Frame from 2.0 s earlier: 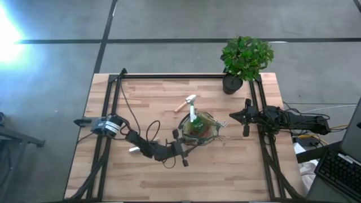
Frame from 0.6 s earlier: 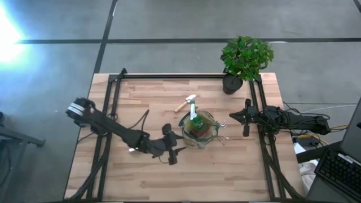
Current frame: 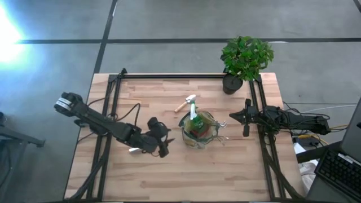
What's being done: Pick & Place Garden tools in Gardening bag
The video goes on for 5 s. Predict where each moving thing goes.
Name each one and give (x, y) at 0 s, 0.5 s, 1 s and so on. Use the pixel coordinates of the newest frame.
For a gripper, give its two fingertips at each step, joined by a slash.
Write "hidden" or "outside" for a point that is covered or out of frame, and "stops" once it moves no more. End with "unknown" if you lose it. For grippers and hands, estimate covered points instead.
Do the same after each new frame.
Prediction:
robot's left gripper: (172, 130)/(175, 139) (164, 111)/(169, 116) (153, 130)/(157, 135) (149, 142)/(151, 147) (148, 143)/(150, 149) (147, 143)/(149, 149) (147, 144)/(149, 149) (149, 142)/(150, 148) (149, 143)/(150, 146) (149, 144)/(150, 146) (158, 139)/(159, 141)

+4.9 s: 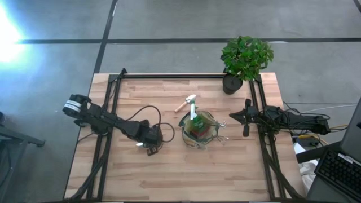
narrow trowel with wooden handle: (149, 142) hidden (166, 126) (174, 124) (179, 131) (183, 136) (185, 135) (186, 136) (187, 138) (188, 139) (186, 134)
robot's left gripper: (156, 140)/(157, 142) (168, 131)/(169, 133) (173, 122)/(174, 124) (179, 119)/(180, 121) (184, 129)/(185, 131) (187, 137)/(188, 140) (188, 132)/(189, 135) (187, 131)/(189, 134) (190, 137)/(191, 139) (190, 134)/(192, 137) (185, 129)/(187, 131)

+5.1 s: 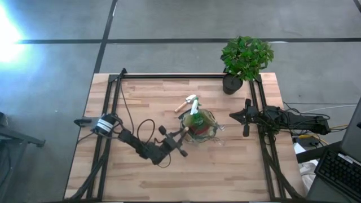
robot's left gripper: (185, 129)/(187, 130) (183, 123)/(185, 125) (181, 124)/(183, 126) (182, 127)/(183, 129) (182, 128)/(184, 130) (183, 128)/(184, 130) (182, 127)/(185, 131) (182, 127)/(187, 134) (183, 131)/(188, 139) (181, 130)/(185, 139) (180, 128)/(184, 137)

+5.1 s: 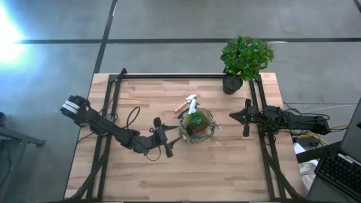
wide trowel with wooden handle: (186, 103) (186, 103) (186, 103) (186, 103) (186, 103) (186, 103) (186, 103) (186, 103) (185, 103) (180, 103) (176, 100)
robot's left gripper: (179, 127)/(183, 136) (168, 116)/(173, 125) (161, 100)/(167, 107) (163, 96)/(168, 102) (172, 102)/(176, 109) (175, 102)/(179, 108) (178, 104)/(181, 110) (179, 104)/(182, 109) (178, 109)/(179, 110) (174, 109)/(176, 111) (170, 107)/(172, 108)

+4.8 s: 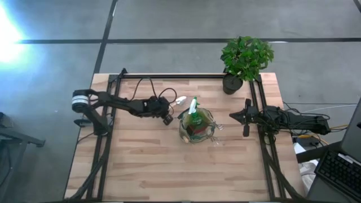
wide trowel with wooden handle: (175, 103) (176, 96) (183, 99) (182, 104) (178, 109) (178, 110) (180, 110) (181, 107) (181, 98) (184, 97) (188, 98)
robot's left gripper: (170, 109)/(171, 110) (170, 103)/(171, 105) (173, 103)/(174, 104) (181, 112)/(182, 115) (172, 114)/(172, 117) (172, 113)/(172, 116) (172, 112)/(172, 115) (176, 112)/(177, 115) (170, 104)/(172, 106) (175, 106)/(178, 107) (175, 105)/(177, 107)
robot's right gripper: (229, 116)/(229, 115) (229, 116)/(229, 115) (229, 116)/(229, 115) (229, 116)/(229, 115) (229, 116)/(229, 115) (229, 114)/(229, 114) (235, 115)/(235, 115) (228, 125)/(228, 125) (209, 116)/(209, 116) (205, 101)/(205, 101) (206, 97)/(206, 96)

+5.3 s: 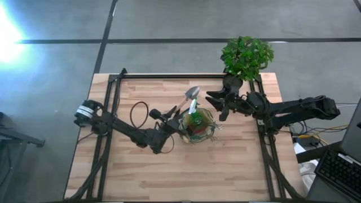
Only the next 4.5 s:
wide trowel with wooden handle: (188, 98) (191, 100) (193, 101) stops
robot's left gripper: (176, 105)/(178, 107) (176, 106)/(179, 107) (181, 106)/(183, 108) (184, 106)/(186, 108) (185, 106)/(187, 108) (183, 105)/(185, 107) (183, 105)/(185, 107) (182, 104)/(186, 108) (179, 102)/(188, 109) (171, 105)/(182, 115)
robot's right gripper: (206, 97)/(206, 93) (206, 97)/(207, 92) (207, 96)/(207, 90) (207, 96)/(207, 91) (204, 96)/(205, 91) (200, 94)/(200, 90) stops

